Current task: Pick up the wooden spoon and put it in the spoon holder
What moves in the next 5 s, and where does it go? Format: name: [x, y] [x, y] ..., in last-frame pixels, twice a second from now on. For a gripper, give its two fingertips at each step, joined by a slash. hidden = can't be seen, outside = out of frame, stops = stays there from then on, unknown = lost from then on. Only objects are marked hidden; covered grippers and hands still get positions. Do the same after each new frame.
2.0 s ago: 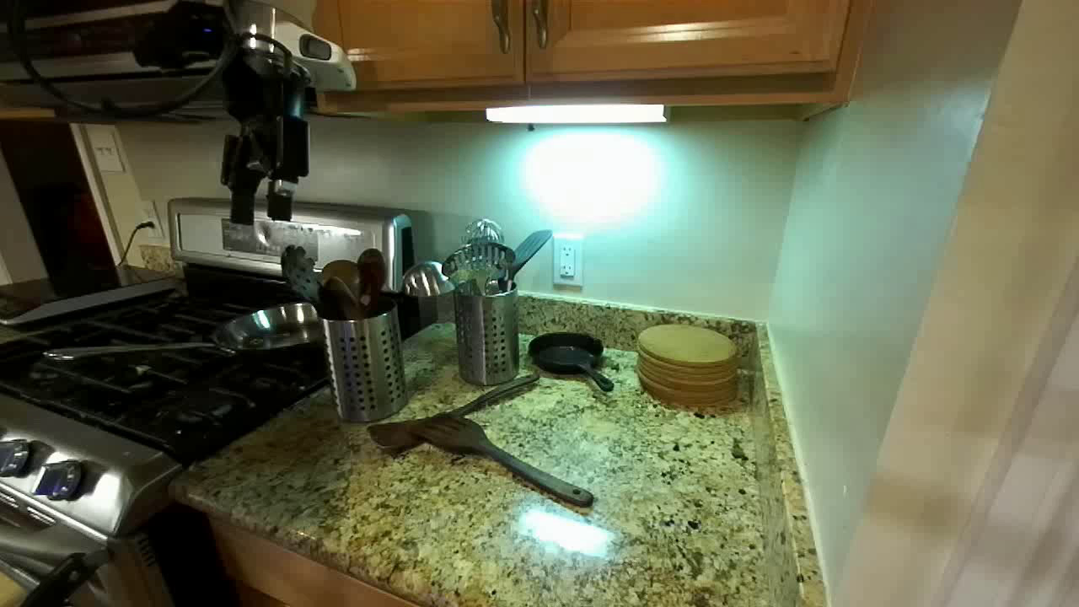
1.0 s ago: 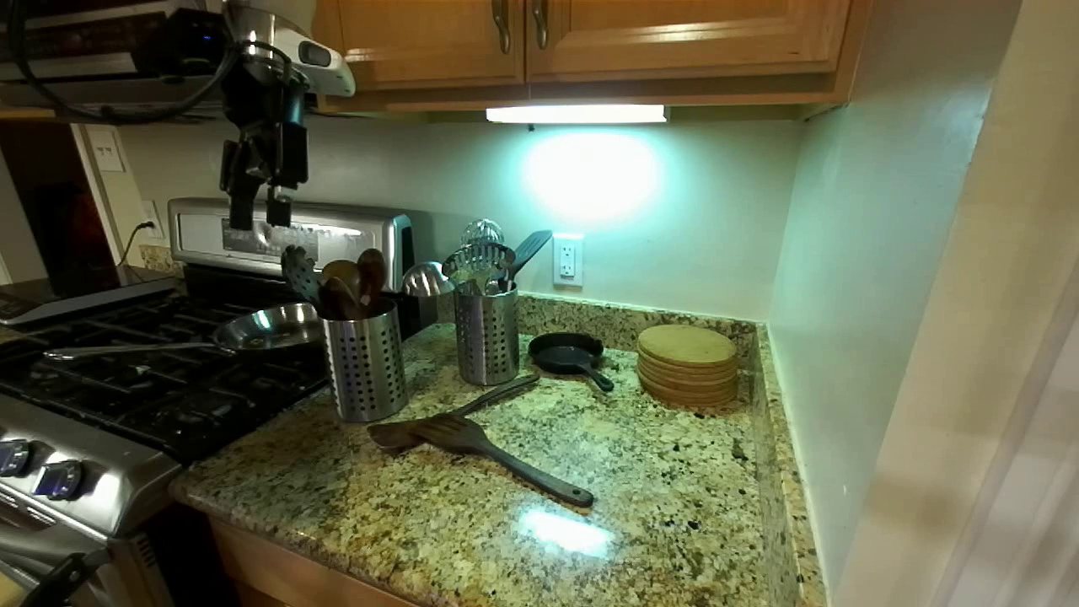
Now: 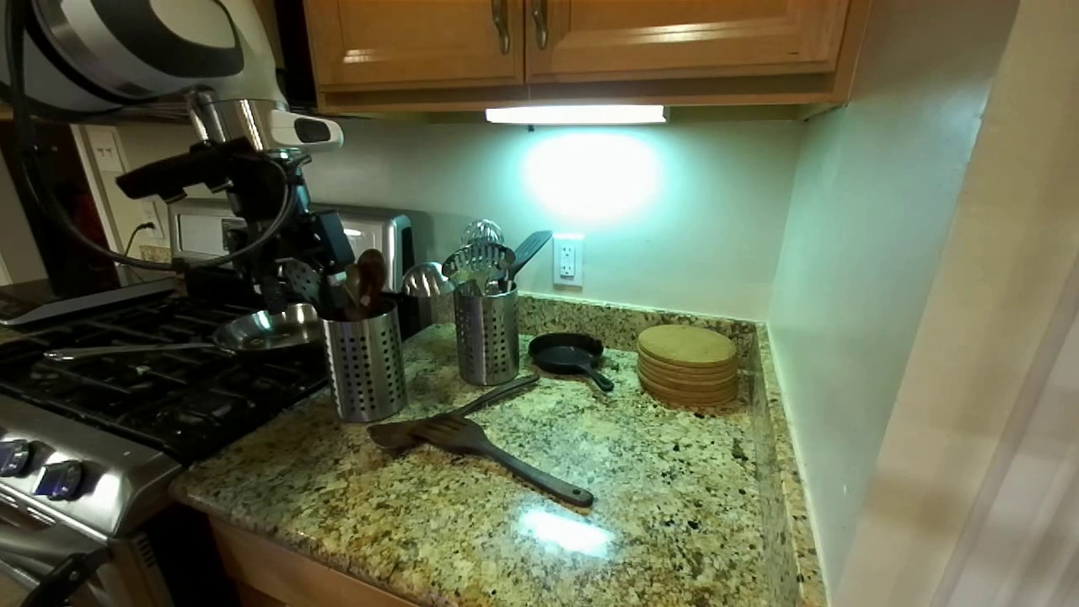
gripper: [339, 304]/[283, 310] [339, 308]/[282, 314] [355, 316]/[297, 327] [369, 334]/[308, 350] [389, 354]/[328, 376] [395, 350]/[333, 374] [401, 366]/[342, 396] [397, 405]/[336, 435] [387, 422]/[325, 455] [393, 413]/[334, 446] [401, 418]/[346, 451]

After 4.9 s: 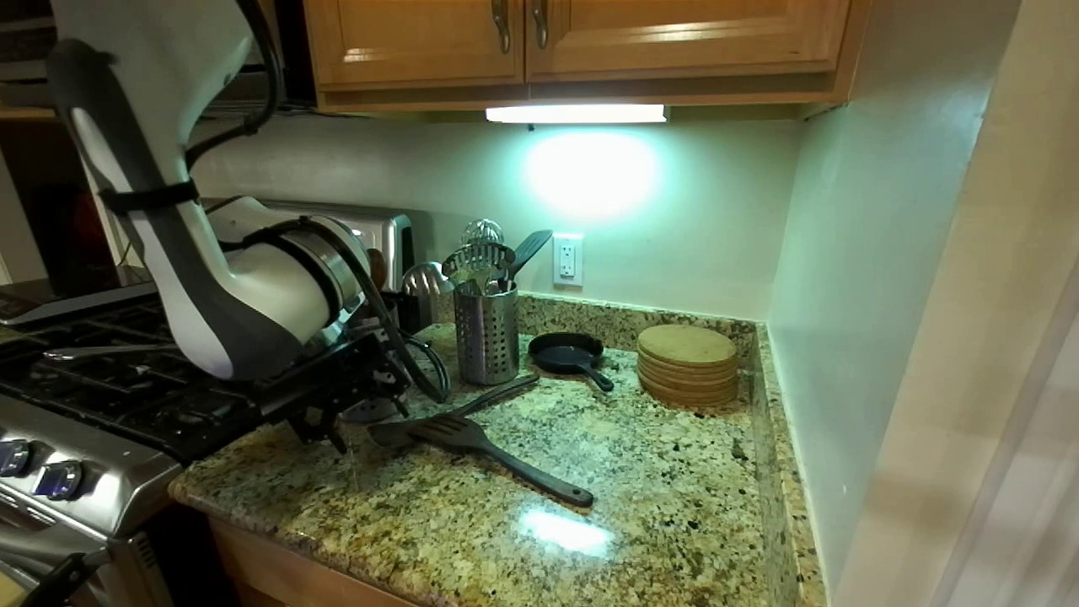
solid wooden spoon: [448, 416] [449, 416] [452, 416] [460, 416] [470, 415] [492, 419] [513, 422] [528, 425] stops
slotted wooden spatula: [497, 457] [497, 457] [499, 457] [504, 455] [512, 455] [537, 463] [562, 472] [578, 477] stops
gripper: [399, 415]/[343, 448] [408, 423]/[356, 455] [405, 428]/[374, 449] [406, 424]/[388, 437] [409, 424]/[394, 435] [430, 429]/[417, 440] [440, 414]/[436, 418] [445, 393]/[429, 406] [453, 419]/[413, 452] [464, 414]/[416, 454] [470, 427]/[422, 469]

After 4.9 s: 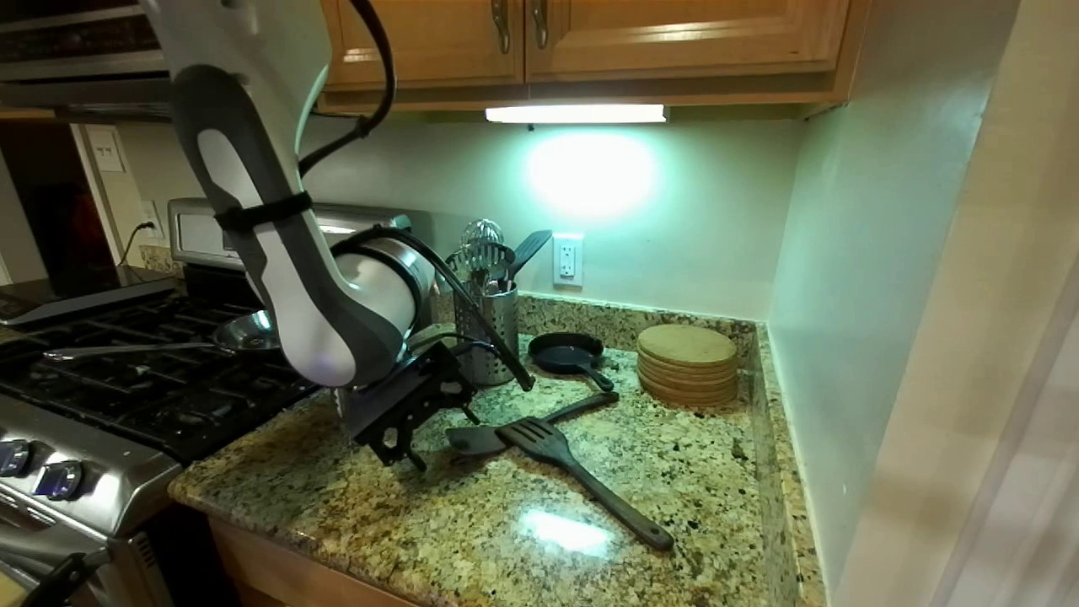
solid wooden spoon: [528, 425] [528, 425] [533, 422] [536, 414] [518, 403] [498, 392] [493, 384] [496, 378] [498, 370] [492, 363] [473, 351]
gripper: [469, 424]/[422, 465] [472, 437]/[442, 464] [482, 432]/[470, 444] [487, 424]/[477, 434] [466, 405]/[458, 413] [437, 382]/[430, 389] [436, 370]/[428, 376] [445, 358]/[438, 364] [454, 346]/[446, 351] [446, 327]/[439, 331] [446, 328]/[439, 333]

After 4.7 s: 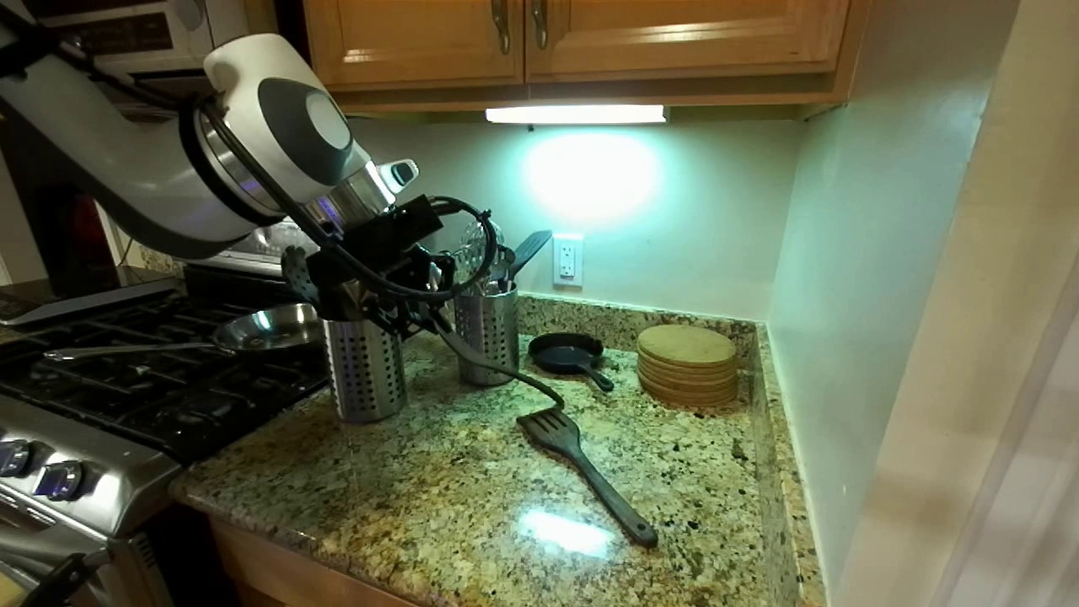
solid wooden spoon: [489, 361] [465, 347] [441, 332] [418, 296] [392, 245] [351, 224] [300, 226] [257, 206] [221, 160] [215, 138] [241, 146]
gripper: [446, 328]/[439, 333] [445, 328]/[438, 332] [405, 301]/[398, 305] [385, 261]/[377, 265] [357, 193]/[349, 197] [327, 151]/[317, 156] [308, 160]/[298, 164] [178, 133]/[164, 134] [138, 44]/[122, 43] [183, 43]/[170, 42] [216, 56]/[207, 54]

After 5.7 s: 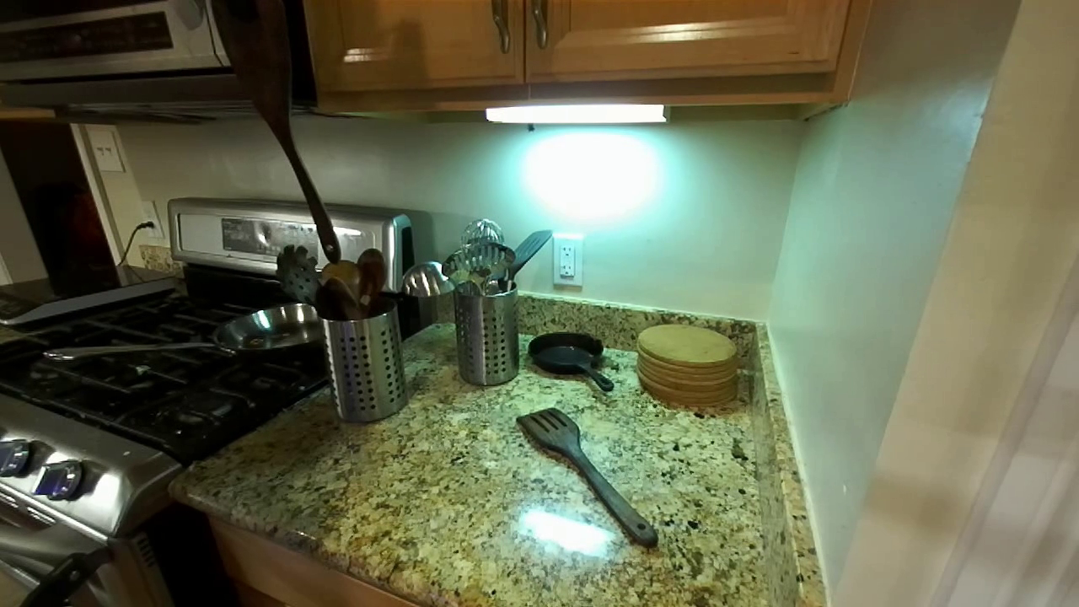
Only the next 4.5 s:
solid wooden spoon: [282, 118] [294, 155] [304, 210] [302, 245] [296, 271] [290, 293] [291, 311] stops
perforated steel utensil holder: [364, 363] [364, 363] [354, 365] [341, 367] [329, 367] [317, 368] stops
gripper: [261, 30]/[254, 28] [279, 63]/[274, 62] [294, 126]/[292, 126] [298, 169]/[297, 169] [283, 196]/[281, 197] [277, 221]/[276, 221] [275, 232]/[272, 235] [249, 195]/[237, 204] [209, 152]/[171, 166] [203, 140]/[131, 154]

